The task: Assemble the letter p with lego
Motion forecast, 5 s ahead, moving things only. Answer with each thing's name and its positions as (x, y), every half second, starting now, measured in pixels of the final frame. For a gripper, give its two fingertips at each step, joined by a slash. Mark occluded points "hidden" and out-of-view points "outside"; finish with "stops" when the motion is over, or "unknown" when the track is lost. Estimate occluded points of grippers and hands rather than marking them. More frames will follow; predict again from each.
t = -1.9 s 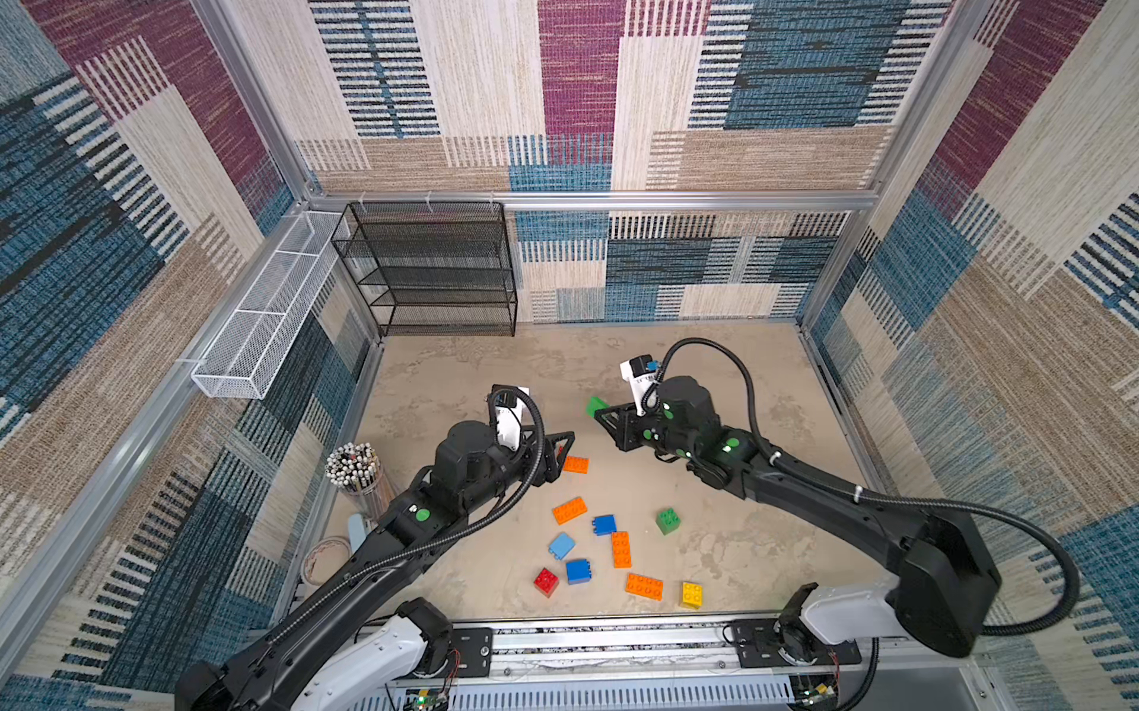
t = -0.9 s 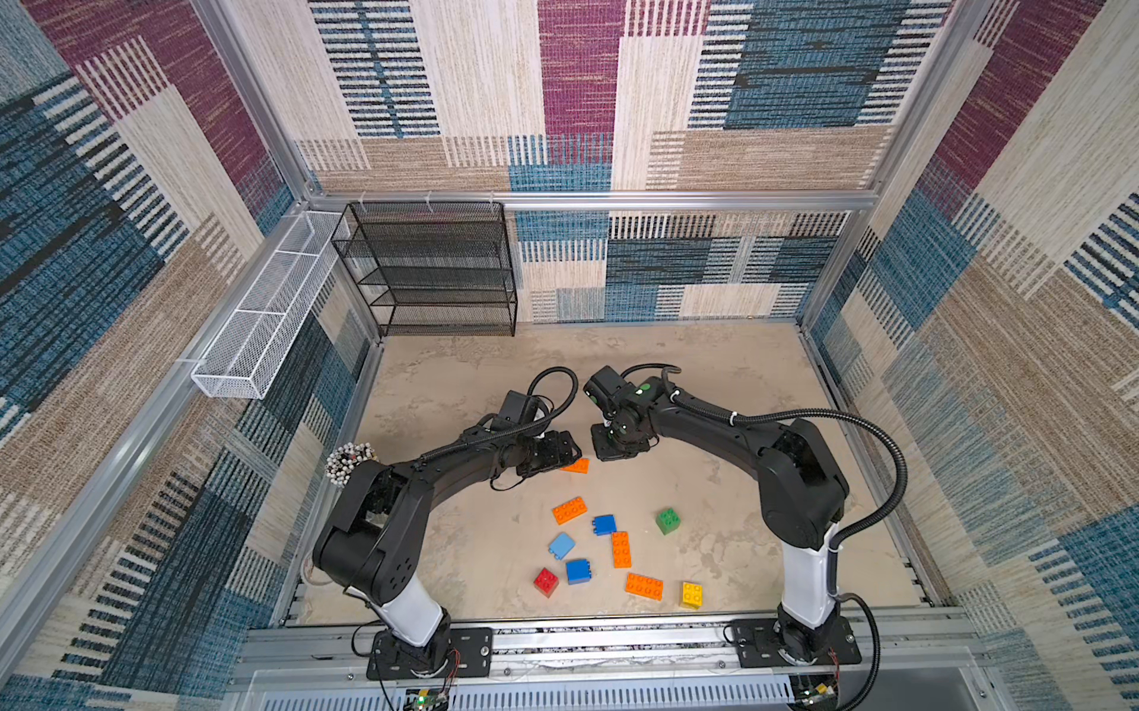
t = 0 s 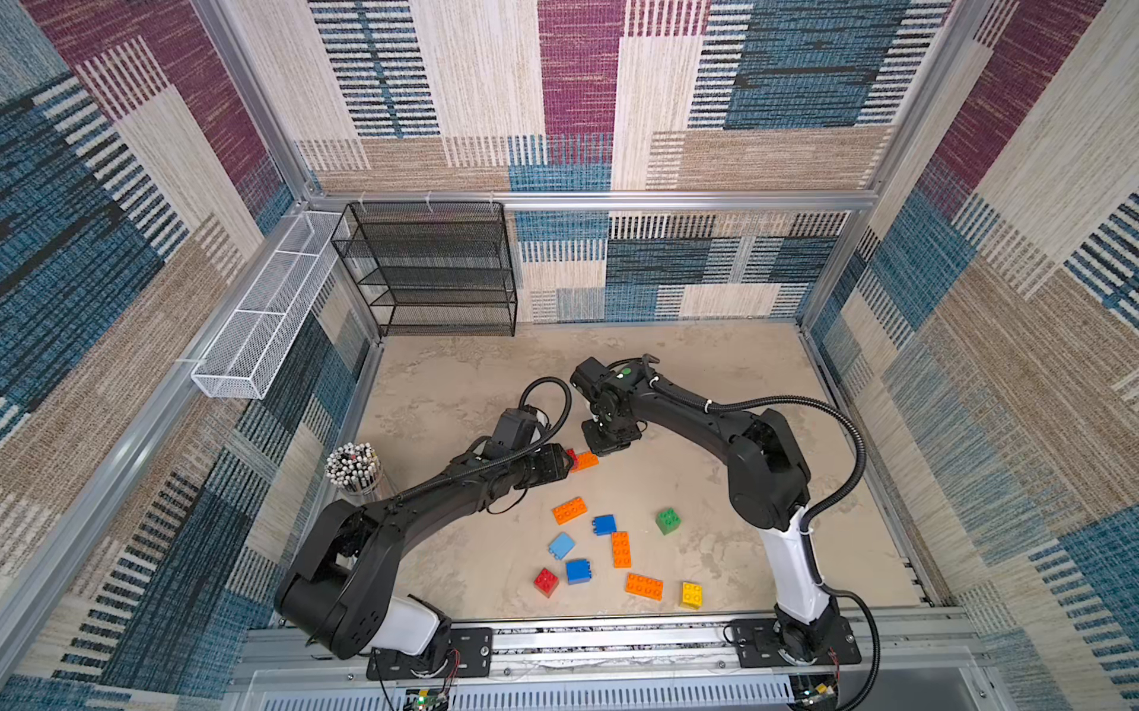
long orange lego brick: (582, 462) (583, 462) (585, 463) (593, 469) (598, 473) stops
small red lego brick: (569, 459) (572, 459) (575, 462) (584, 470) (590, 474) (593, 476) (596, 478) (596, 478) (596, 478) (596, 478) hidden
robot's left gripper: (551, 467)/(572, 461) (538, 452)/(563, 442) (570, 442)/(588, 434) (590, 459)/(603, 455) (603, 465)/(614, 463) (568, 456)/(584, 452) (552, 475)/(570, 469) (544, 482)/(564, 475) (536, 480)/(560, 472) (544, 479)/(571, 472) (560, 476)/(589, 471)
robot's right gripper: (601, 451)/(608, 449) (597, 451)/(604, 448) (615, 447)/(622, 444) (626, 448)/(633, 445) (638, 459)/(646, 456) (633, 458)/(640, 455) (617, 461)/(624, 456) (616, 463)/(622, 458) (619, 469)/(624, 464) (628, 470)/(634, 465) (641, 480)/(645, 474)

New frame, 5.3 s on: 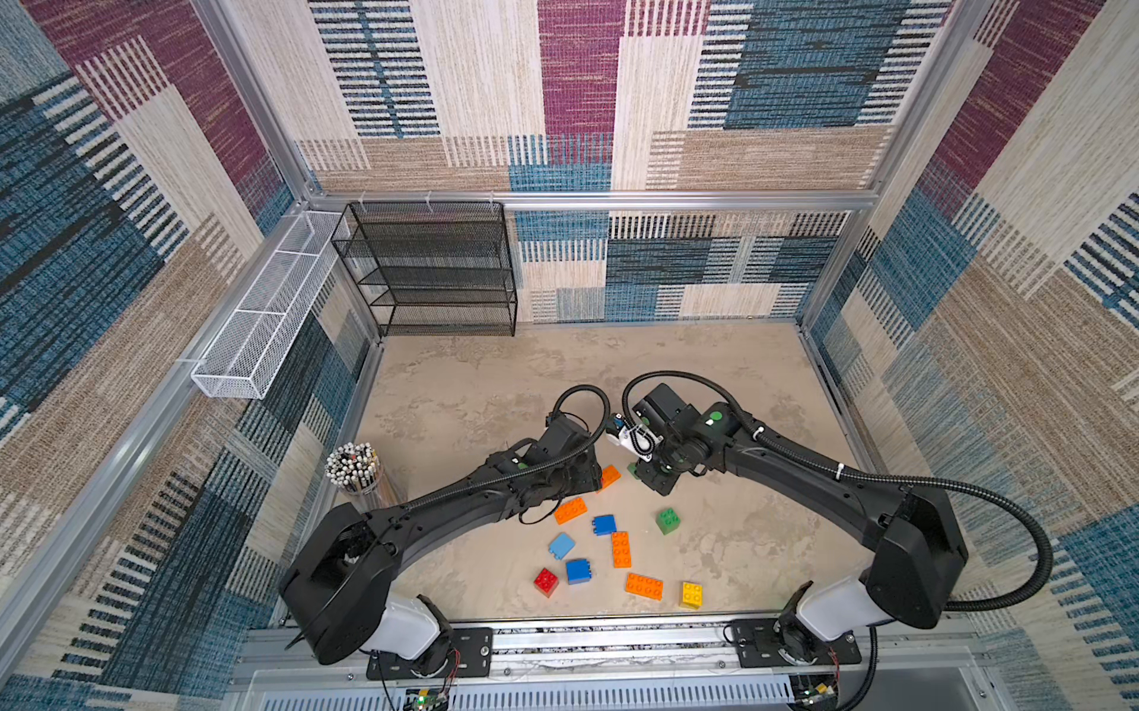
small green lego brick: hidden hidden (630, 455) (634, 468) (641, 473) hidden hidden hidden (635, 487) stops
robot's left gripper: (572, 478)/(601, 472) (586, 478)/(609, 473) (587, 484)/(597, 482) (583, 477)/(591, 475) (586, 474)/(593, 473) (586, 492)/(594, 491) (591, 493)/(610, 492) (576, 476)/(600, 472) (589, 481)/(610, 476) (601, 487)/(615, 483) (601, 489)/(617, 486)
robot's right gripper: (642, 476)/(646, 469) (639, 460)/(644, 453) (634, 464)/(639, 458) (632, 485)/(638, 479) (642, 481)/(649, 477) (656, 497)/(664, 495) (661, 502)/(669, 500) (646, 493)/(654, 492) (632, 489)/(640, 488) stops

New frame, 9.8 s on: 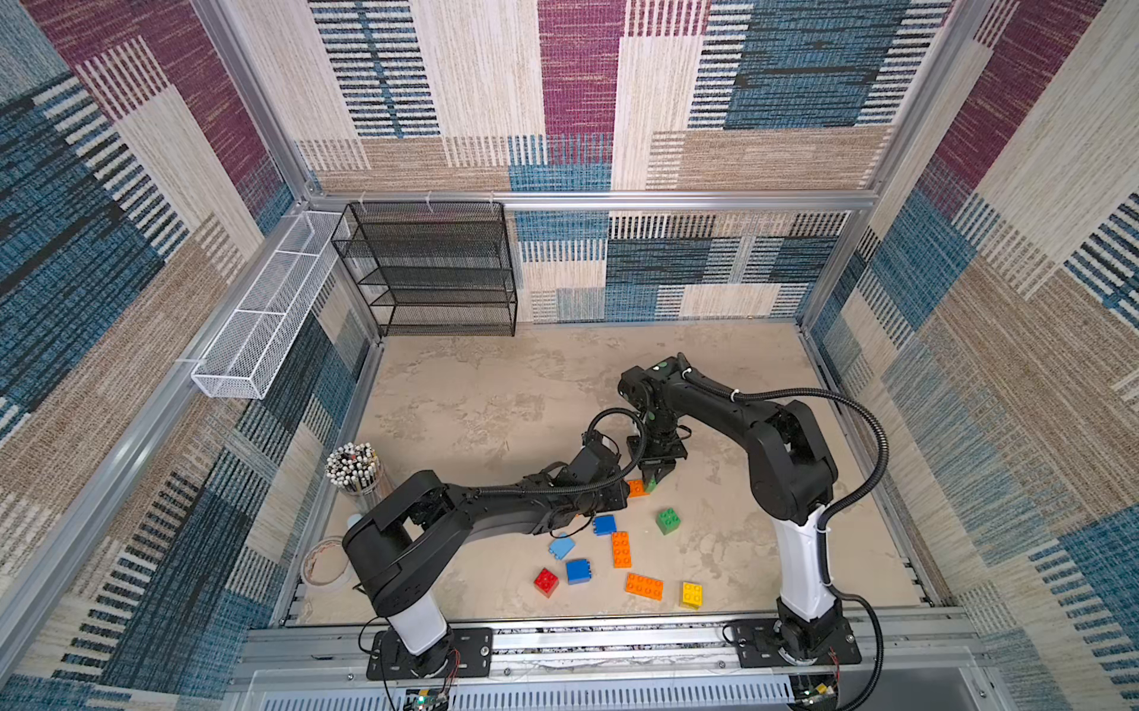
small green lego brick: (650, 483) (650, 486) (651, 489) (649, 491) (646, 490) (642, 481) (637, 472) stops
robot's left gripper: (620, 492)/(630, 491) (620, 492)/(631, 491) (622, 491)/(632, 491) (622, 495)/(632, 494) (620, 499)/(631, 499) (620, 501)/(631, 501) (619, 499)/(633, 499) (607, 492)/(627, 491) (543, 488)/(572, 485) (496, 475)/(532, 468) (484, 482)/(529, 471)
robot's right gripper: (647, 482)/(655, 481) (647, 486)/(655, 485) (646, 489)/(654, 488) (644, 499)/(653, 499) (643, 498)/(652, 498) (643, 500)/(652, 501) (633, 474)/(642, 474) (624, 459)/(643, 459) (646, 494)/(670, 492) (622, 577)/(651, 561) (632, 600)/(656, 582)

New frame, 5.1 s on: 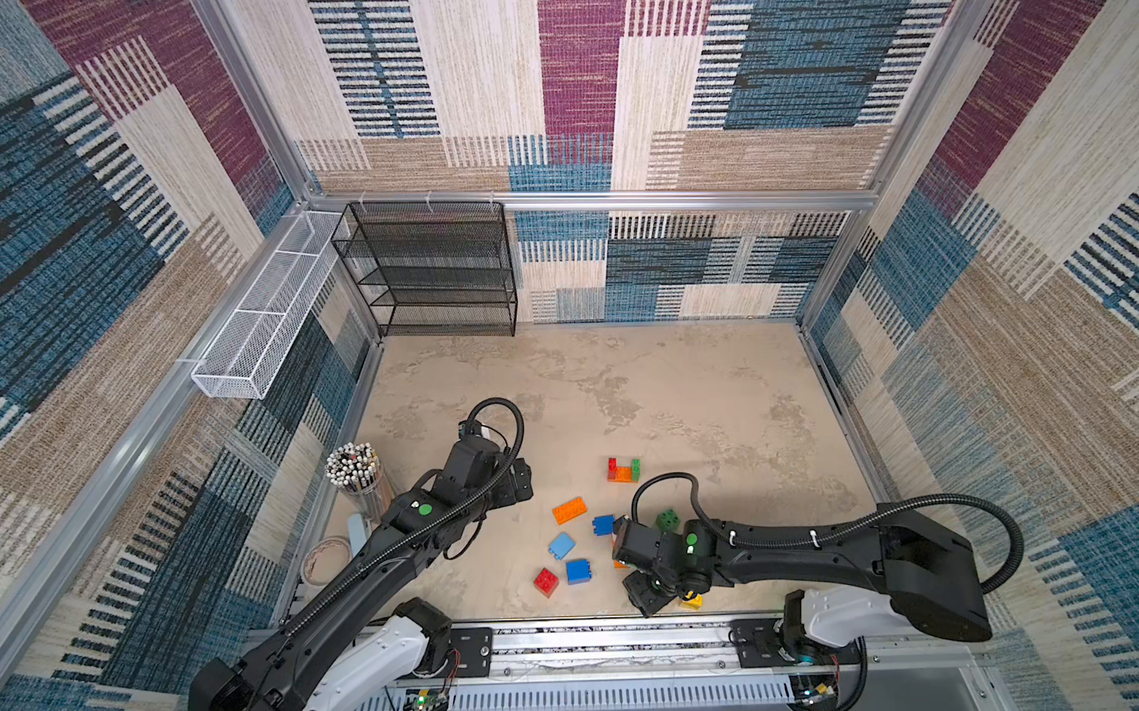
long orange lego brick: hidden hidden (621, 507) (622, 455) stops
robot's right gripper: (633, 600)/(655, 583) (642, 591)/(652, 583) (609, 503)/(621, 492) (622, 457)/(627, 441) (623, 469)/(624, 454) stops

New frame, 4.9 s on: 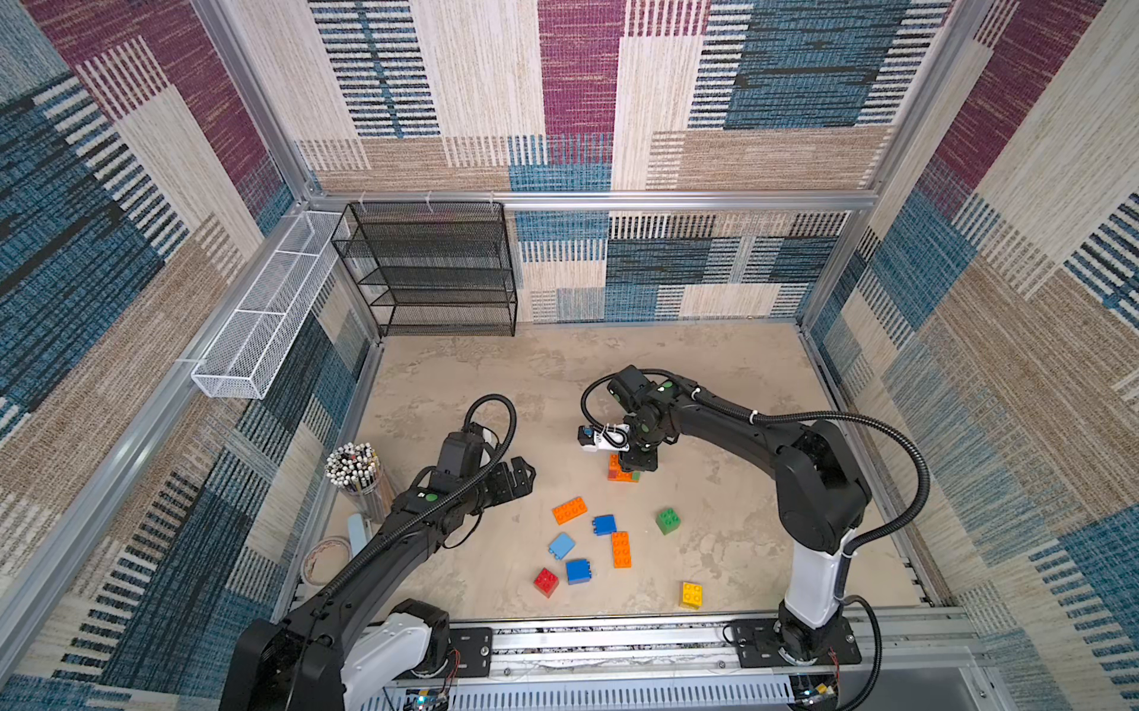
robot's left gripper: (494, 485)/(533, 472) (494, 486)/(534, 473) (505, 477)/(542, 465) (561, 481)/(595, 475) (589, 473)/(612, 468) (598, 472)/(616, 468) (597, 467)/(619, 462) (605, 462)/(619, 458) (608, 460)/(619, 457) (591, 451)/(618, 445) (543, 470)/(581, 467)
robot's right gripper: (625, 470)/(625, 456) (624, 471)/(625, 457) (629, 455)/(635, 423) (626, 453)/(648, 440) (634, 453)/(649, 452) (636, 463)/(648, 463) (634, 460)/(645, 459) (634, 458)/(646, 457) (634, 455)/(647, 454) (647, 440)/(673, 437) (651, 501)/(684, 498)

